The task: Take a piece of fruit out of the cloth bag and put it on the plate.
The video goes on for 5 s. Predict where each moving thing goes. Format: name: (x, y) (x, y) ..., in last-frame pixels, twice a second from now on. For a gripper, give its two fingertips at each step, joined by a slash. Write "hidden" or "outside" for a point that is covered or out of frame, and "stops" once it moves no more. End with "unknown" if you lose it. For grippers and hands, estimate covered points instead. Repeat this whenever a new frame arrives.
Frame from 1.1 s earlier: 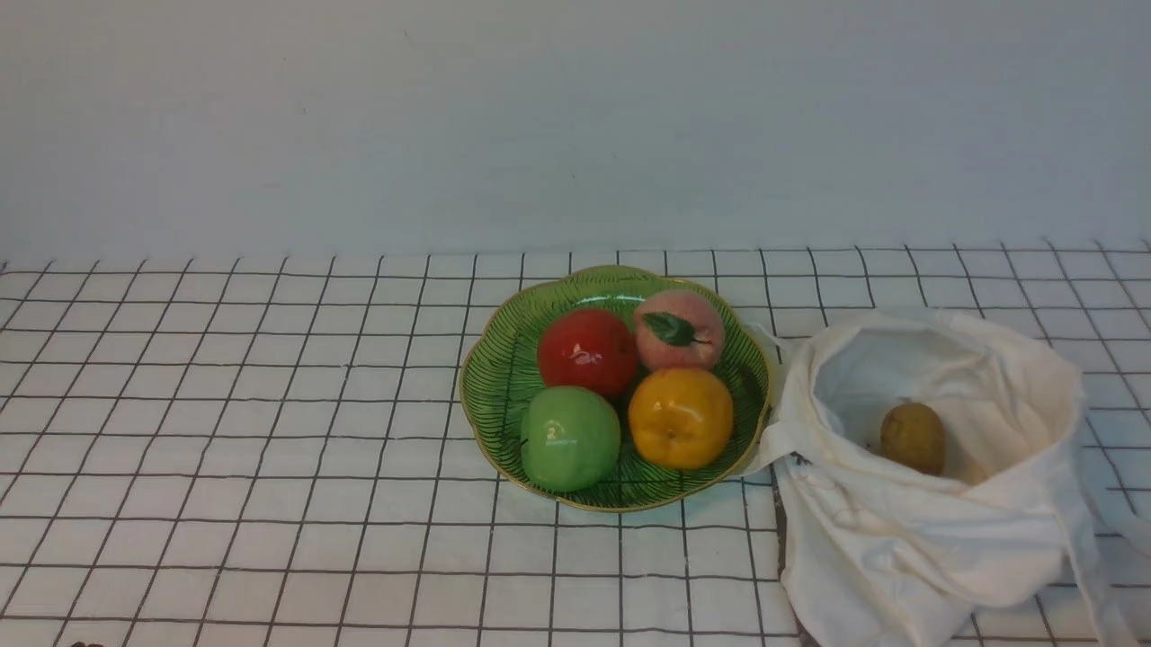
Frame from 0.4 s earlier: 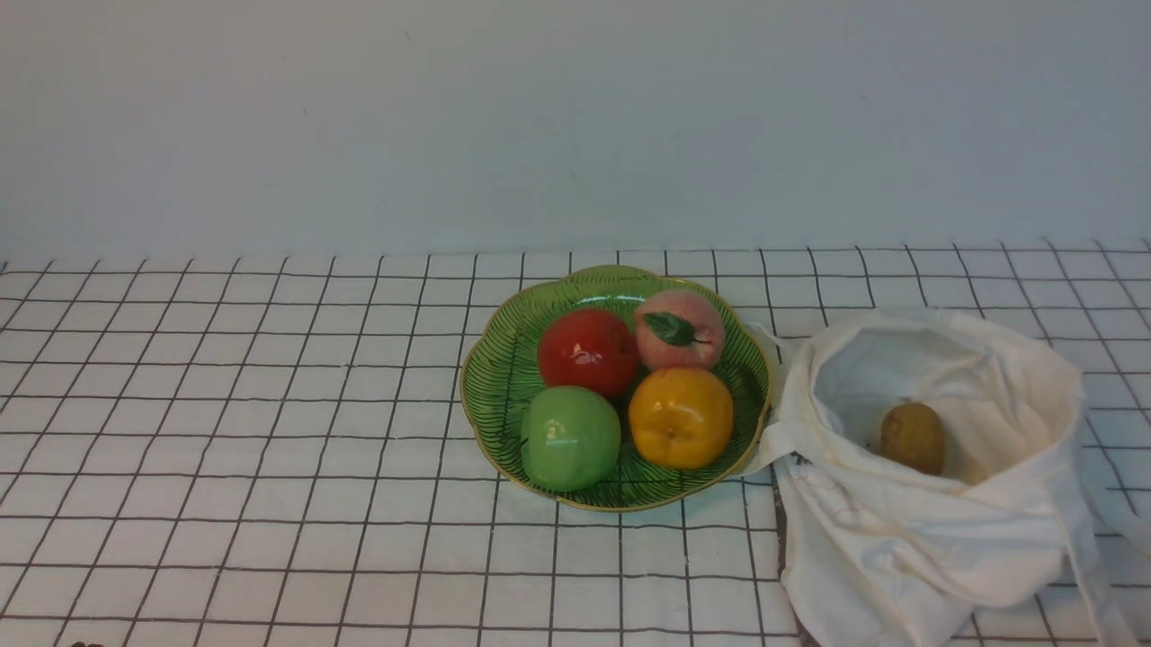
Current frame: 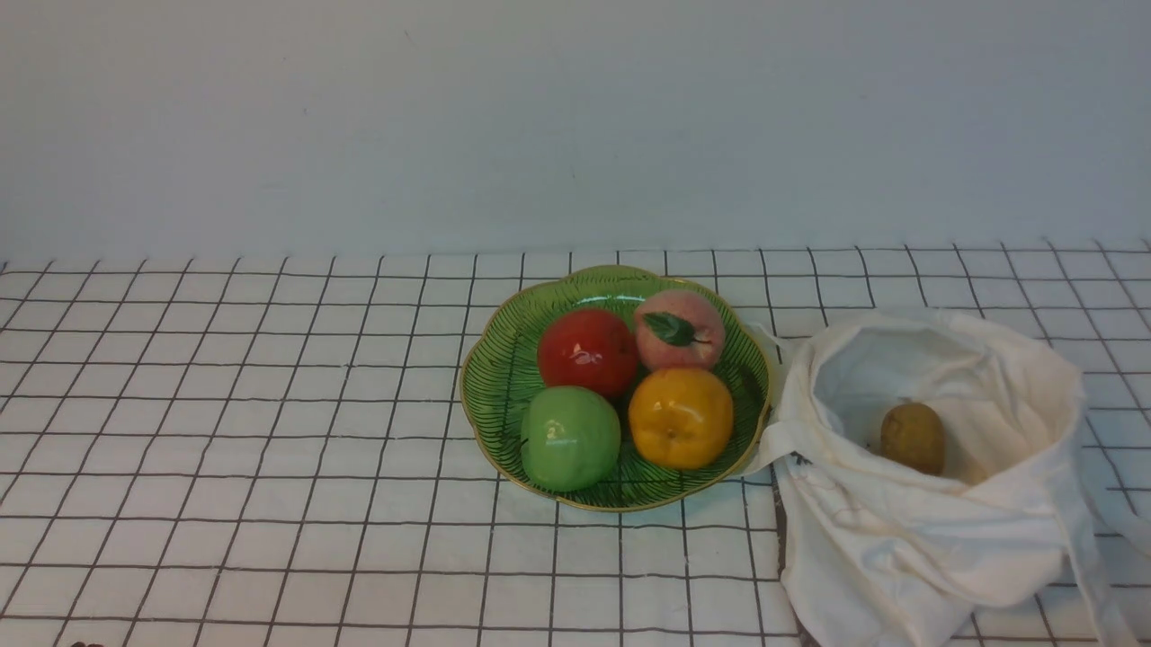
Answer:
brown kiwi: (912, 440) (912, 440) (912, 440) (912, 440) (912, 440) (912, 440) (913, 441) (898, 374) (786, 248) (622, 365) (606, 368)
red apple: (588, 354) (588, 354) (588, 354) (588, 354) (588, 354) (588, 354) (588, 354) (588, 354) (582, 351) (559, 343) (525, 357)
robot's right gripper: outside outside outside outside (1015, 415)/(1018, 416) (884, 397)/(947, 399) (877, 442)/(949, 448) (906, 388)/(964, 389) (694, 266)/(743, 261) (589, 342)/(668, 323) (665, 128)/(716, 107)

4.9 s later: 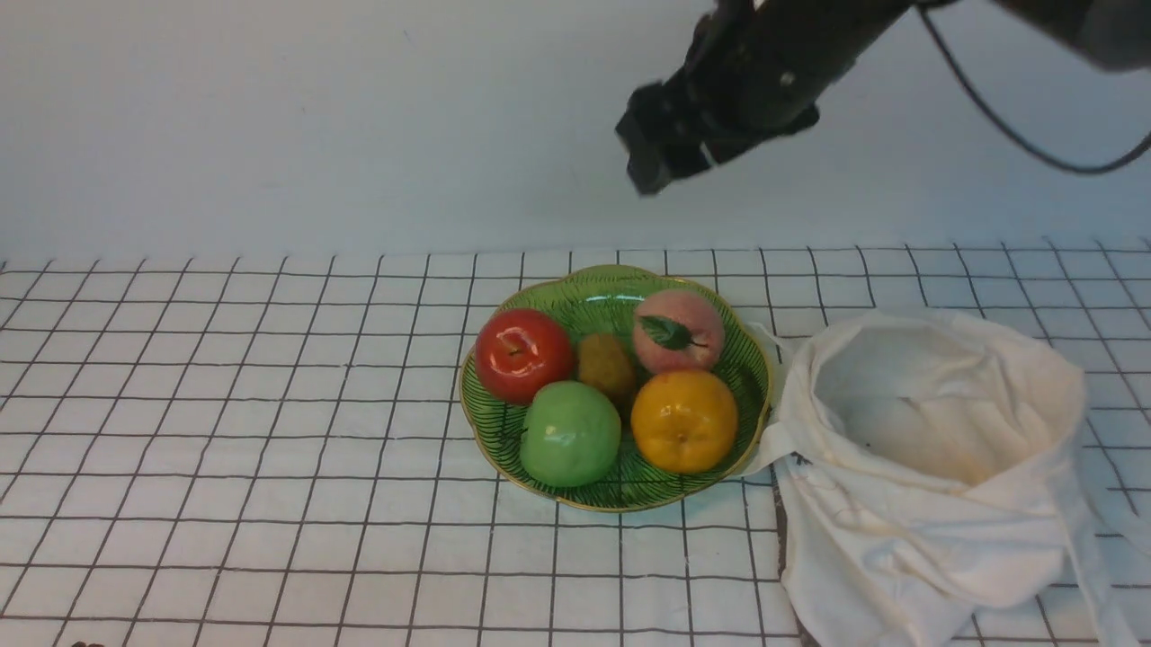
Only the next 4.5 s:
robot's right gripper: (644, 179)/(707, 151) (1019, 90)/(1019, 90) outside outside outside outside stops

